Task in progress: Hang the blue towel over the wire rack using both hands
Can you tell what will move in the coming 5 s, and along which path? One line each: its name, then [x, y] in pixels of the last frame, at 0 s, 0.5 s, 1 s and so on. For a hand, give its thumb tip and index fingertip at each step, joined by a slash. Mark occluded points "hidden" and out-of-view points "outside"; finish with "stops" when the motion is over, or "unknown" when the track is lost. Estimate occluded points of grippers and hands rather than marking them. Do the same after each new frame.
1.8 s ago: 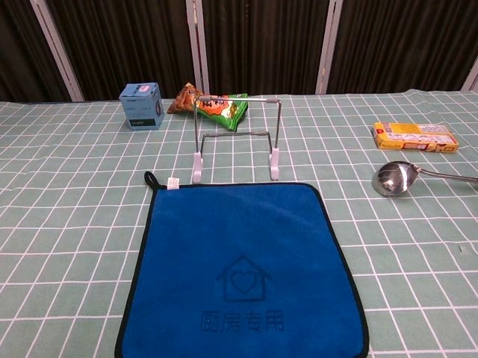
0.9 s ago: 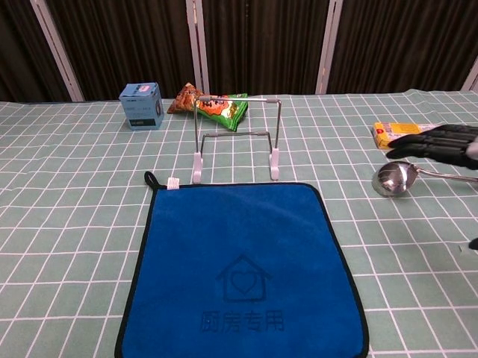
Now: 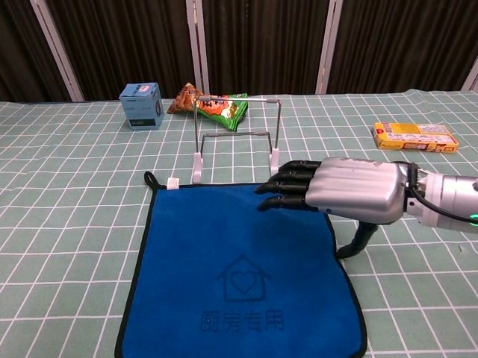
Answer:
left robot hand: outside outside outside outside outside [63, 218]/[76, 205] [87, 233]/[99, 222] [122, 252]/[136, 241] [137, 259]/[154, 246] [146, 258]/[164, 247] [155, 252]/[170, 251]
right robot hand: [337, 254]/[258, 209] [329, 250]/[255, 209] [316, 243]/[269, 223] [307, 238]/[295, 237] [305, 235]/[293, 233] [304, 234]/[292, 233] [300, 235]/[288, 234] [295, 236]/[283, 235] [295, 236]/[283, 236] [293, 237]/[281, 236] [290, 238]/[278, 237]

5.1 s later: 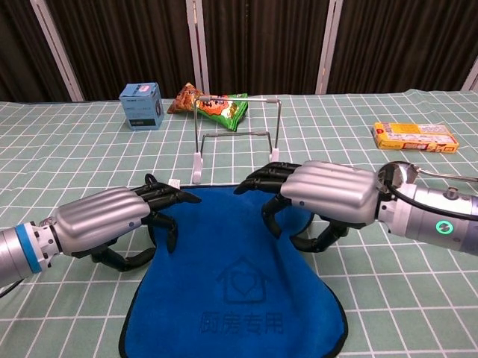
blue towel: [232, 272] [232, 273] [224, 248] [200, 179] [203, 116] [218, 91] [221, 63] [223, 53] [232, 68] [238, 91] [239, 108]
left robot hand: [157, 251]/[170, 251] [159, 243]/[170, 247] [148, 195]/[163, 192] [111, 121]/[134, 105] [125, 60]/[146, 35] [150, 39]/[170, 15] [158, 7]/[178, 2] [159, 0]/[179, 0] [161, 25]/[173, 5] [160, 59]/[169, 38] [157, 82]/[165, 65]
right robot hand: [290, 238]/[278, 237] [291, 237]/[279, 236] [297, 202]/[284, 198] [286, 133]/[271, 123] [281, 72]/[267, 57] [290, 47]/[275, 32] [284, 22]/[272, 5] [288, 11]/[278, 0] [301, 24]/[291, 8] [314, 53]/[303, 38] [317, 76]/[307, 63]

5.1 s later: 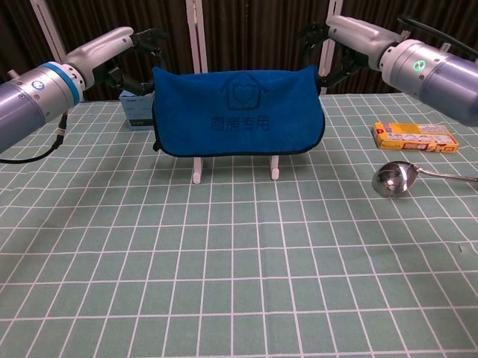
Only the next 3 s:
blue towel: [238, 112] [233, 121] [232, 129] [231, 136] stops
left robot hand: [156, 87]/[164, 70] [155, 94]/[163, 78] [157, 104]/[170, 78] [157, 112]/[171, 64] [148, 116]/[154, 48] [99, 104]/[106, 34] [44, 87]/[49, 2]
right robot hand: [316, 81]/[306, 67] [309, 90]/[299, 76] [305, 101]/[294, 79] [304, 109]/[293, 72] [309, 109]/[294, 56] [333, 110]/[310, 52] [409, 94]/[384, 21]

